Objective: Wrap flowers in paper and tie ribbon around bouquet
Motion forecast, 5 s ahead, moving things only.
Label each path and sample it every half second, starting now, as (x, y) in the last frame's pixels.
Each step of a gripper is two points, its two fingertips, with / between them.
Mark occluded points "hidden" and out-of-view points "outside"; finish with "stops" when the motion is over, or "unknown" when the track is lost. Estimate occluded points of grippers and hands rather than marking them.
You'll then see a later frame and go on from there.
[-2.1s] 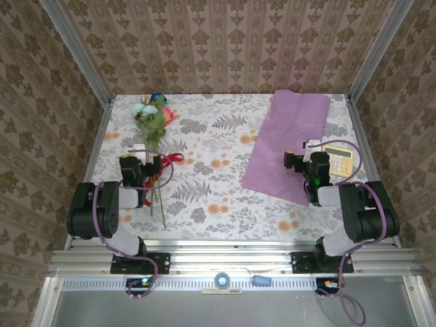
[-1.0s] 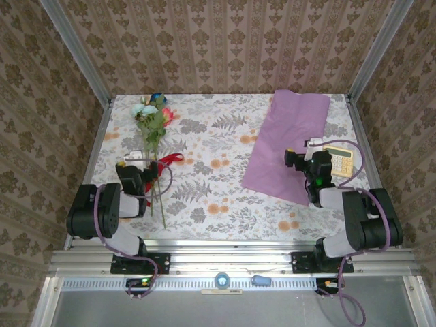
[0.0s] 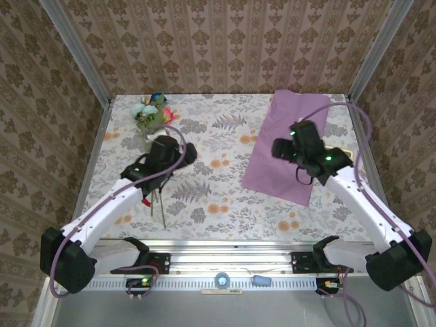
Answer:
pink and purple wrapping paper: (288, 147) (288, 147) (288, 147) (288, 147) (287, 148) (285, 151) (281, 153) (264, 155) (256, 156) stops
robot's left gripper: (166, 158)/(189, 149) (192, 200)/(208, 194) (191, 201)/(201, 194) (191, 200)/(201, 193) (196, 199)/(205, 193) (246, 175)/(249, 173) (261, 172)/(262, 171) (227, 177)/(227, 177) (204, 178)/(204, 178) (199, 178)/(201, 176) (216, 188)/(220, 185)
robot's right gripper: (279, 145)/(300, 150) (238, 192)/(258, 185) (238, 189)/(252, 183) (247, 183)/(249, 181) (246, 170)/(247, 170) (265, 168)/(266, 168) (293, 176)/(293, 176) (302, 181)/(303, 181) (315, 208)/(315, 208) (316, 208)/(329, 218) (297, 176)/(304, 179)

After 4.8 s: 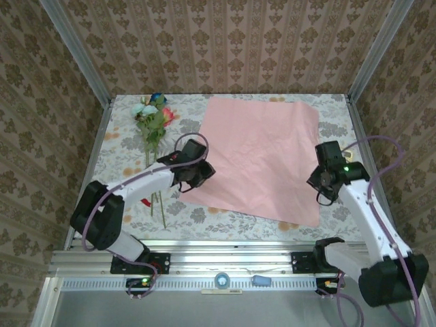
pink and purple wrapping paper: (258, 159) (257, 158) (255, 158) (254, 159) (253, 159) (250, 162) (249, 166) stops
coral red rose: (157, 152) (157, 152) (157, 152) (157, 152) (157, 152) (157, 152) (157, 152) (157, 152) (157, 152) (156, 151) (160, 128)
robot's left gripper: (206, 177)/(211, 173) (214, 189)/(217, 186) (200, 165)/(203, 161) (196, 157)/(203, 150) (210, 182)/(216, 178) (201, 190)/(205, 186) (194, 172)/(202, 165) (151, 154)/(158, 151) (151, 162)/(157, 161) (153, 160)/(153, 160) (153, 143)/(153, 143)
robot's right gripper: (315, 182)/(326, 189) (287, 179)/(294, 182) (267, 190)/(274, 192) (267, 175)/(277, 179) (278, 184)/(288, 187) (272, 195)/(283, 198) (275, 192)/(287, 195) (267, 187)/(279, 190) (265, 189)/(276, 192) stops

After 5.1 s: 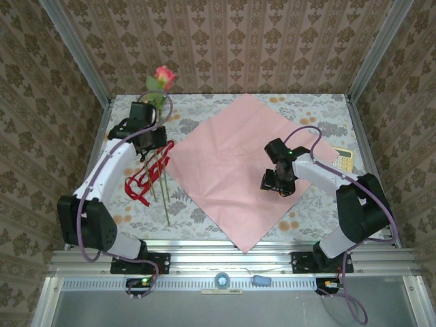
coral red rose: (161, 121) (245, 121) (262, 136) stops
light blue flower: (153, 149) (153, 149) (153, 149) (153, 149) (153, 149) (153, 149) (153, 146) (164, 130) (212, 122) (231, 133) (233, 136)
robot's left gripper: (160, 140)/(161, 140) (244, 137)/(245, 137) (257, 146)/(264, 143) (183, 116)/(188, 113) (155, 152)/(162, 149) (154, 153)/(159, 152) (155, 150)/(156, 150) (157, 127)/(157, 127) (216, 116)/(217, 116) (227, 134)/(234, 131) (177, 116)/(183, 114)
robot's right gripper: (266, 189)/(278, 192) (283, 182)/(294, 187) (287, 185)/(300, 191) (283, 180)/(296, 185) (267, 179)/(279, 182) (266, 179)/(278, 182) (265, 178)/(278, 181) (265, 178)/(278, 181) (272, 175)/(284, 179) (274, 176)/(287, 180) (270, 176)/(283, 180)

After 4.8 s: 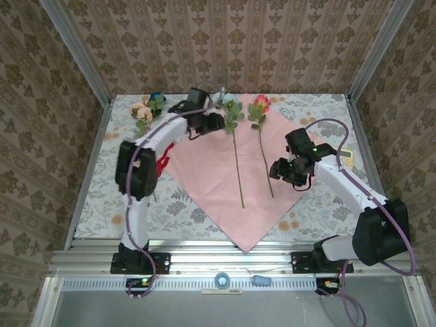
dark blue rose: (151, 129) (151, 129) (151, 129) (151, 129) (149, 129) (149, 129) (149, 129) (151, 129) (152, 129) (159, 111) (235, 119)
robot's left gripper: (213, 129)/(222, 126) (143, 142)/(149, 139) (146, 145)/(153, 143) (148, 140)/(155, 139) (146, 140)/(155, 139) (144, 137)/(154, 136) (142, 135)/(151, 134) (146, 139)/(153, 138) (151, 139)/(151, 139) (155, 123)/(156, 123) (242, 123)/(242, 123)
robot's right gripper: (273, 176)/(286, 180) (262, 175)/(275, 178) (260, 175)/(273, 178) (259, 176)/(273, 179) (259, 170)/(271, 174) (281, 184)/(292, 189) (283, 186)/(293, 190) (282, 183)/(293, 187) stops

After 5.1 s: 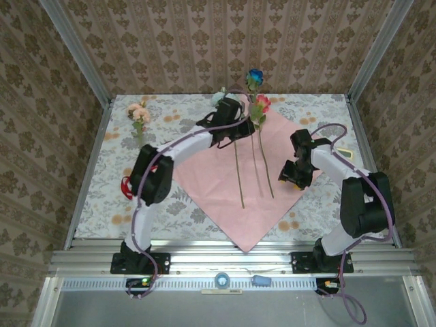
dark blue rose: (253, 122) (253, 135) stops
peach flower: (141, 140) (141, 140) (141, 140) (141, 140) (142, 139) (157, 108) (234, 102) (244, 122) stops
robot's left gripper: (252, 128)/(253, 128) (243, 137)/(253, 133) (158, 119)/(168, 115) (139, 153)/(148, 150) (144, 153)/(145, 153) (153, 127)/(153, 127) (238, 119)/(238, 119) (245, 135)/(247, 134) (231, 133)/(239, 130) (213, 180)/(213, 180) (205, 179)/(205, 178)
robot's right gripper: (284, 182)/(293, 186) (283, 181)/(294, 186) (283, 181)/(293, 186) (281, 180)/(292, 185) (281, 180)/(292, 185) (281, 180)/(292, 185) (281, 178)/(292, 184) (282, 177)/(293, 183) (284, 176)/(296, 182) (245, 204)/(257, 199) (213, 229)/(226, 215)

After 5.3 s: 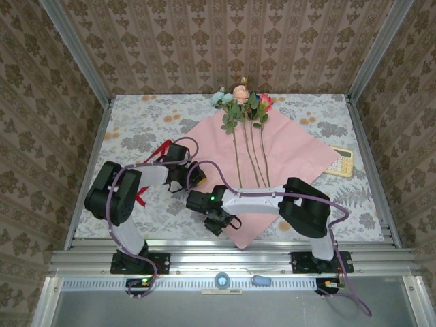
coral red rose: (262, 136) (261, 137) (261, 137) (261, 137) (261, 137) (260, 137) (259, 138) (259, 138) (259, 138) (260, 142) (261, 146)
light blue flower: (233, 136) (232, 137) (232, 137) (232, 137) (231, 137) (230, 137) (229, 137) (229, 136) (229, 137) (229, 141) (230, 144)
dark blue rose: (253, 134) (252, 135) (252, 136) (252, 136) (252, 136) (251, 136) (250, 136) (249, 136) (249, 136) (250, 140) (251, 144)
peach flower: (245, 125) (244, 126) (243, 126) (243, 126) (243, 126) (243, 126) (242, 127) (242, 127) (242, 128) (242, 131) (243, 135)
robot's left gripper: (204, 179)/(205, 178) (201, 177)/(205, 173) (185, 189)/(193, 180) (194, 202)/(201, 192) (198, 202)/(199, 202) (197, 199)/(198, 198) (194, 198)/(194, 197) (191, 195)/(191, 195) (192, 195)/(192, 195) (192, 205)/(195, 189) (194, 212)/(196, 206)
robot's right gripper: (218, 227)/(227, 215) (224, 218)/(225, 217) (222, 216)/(222, 215) (222, 216)/(223, 215) (220, 217)/(226, 212) (231, 209)/(241, 196) (245, 208)/(251, 188) (259, 227)/(256, 206) (248, 223)/(247, 213) (247, 215)/(247, 215) (251, 215)/(251, 215)

